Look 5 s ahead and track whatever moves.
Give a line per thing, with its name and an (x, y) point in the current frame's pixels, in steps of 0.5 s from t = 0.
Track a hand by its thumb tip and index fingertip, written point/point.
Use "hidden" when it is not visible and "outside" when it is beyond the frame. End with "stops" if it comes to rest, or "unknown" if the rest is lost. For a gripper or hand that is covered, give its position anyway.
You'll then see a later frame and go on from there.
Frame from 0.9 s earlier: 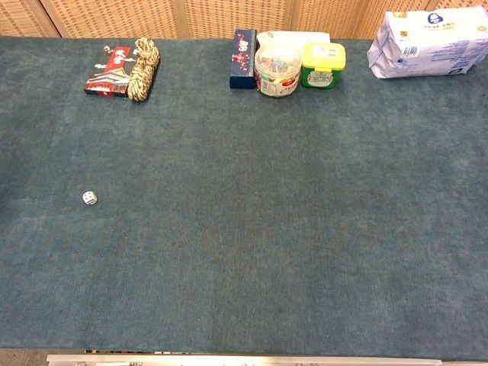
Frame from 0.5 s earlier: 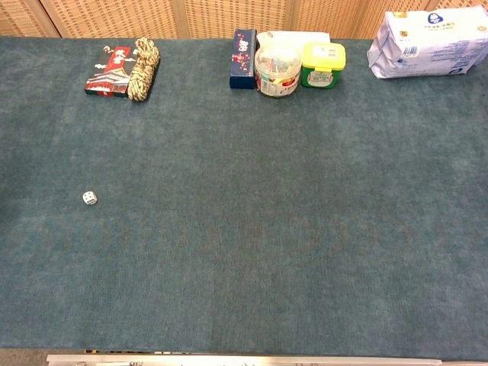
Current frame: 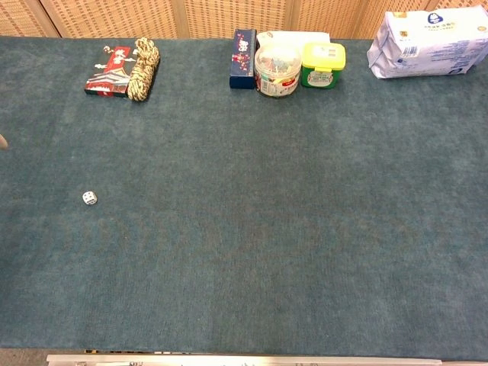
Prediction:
white and black robot hand: (0, 141)/(6, 147) (7, 176)/(54, 191) (41, 188)/(83, 198) (58, 197)/(95, 207) (67, 200)/(102, 210) (71, 198)/(104, 208) (68, 197)/(100, 207) (64, 198)/(96, 207) (60, 197)/(92, 206) (57, 193)/(89, 202) (53, 188)/(85, 196)
human hand: outside outside outside (0, 27)/(4, 32) (5, 22)/(18, 33) (64, 23)/(78, 30) (66, 29)/(76, 29) (35, 51)/(47, 52) outside outside outside

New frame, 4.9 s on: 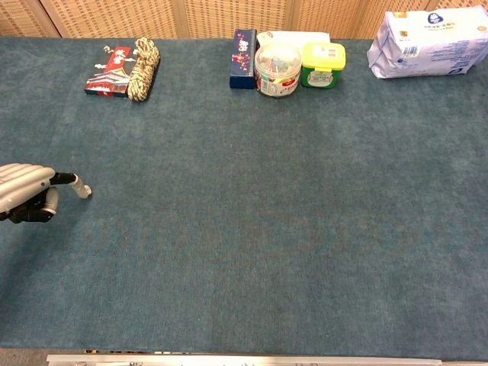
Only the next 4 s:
small white die: (85, 191) (85, 188) (85, 188) (85, 188) (84, 187) (82, 183) (82, 177) stops
white and black robot hand: (53, 188)/(85, 197) (53, 185)/(87, 194) (56, 187)/(88, 197) (57, 187)/(88, 197) (54, 185)/(85, 194) (51, 181)/(82, 190) (48, 174)/(78, 182) (40, 163)/(73, 168) outside

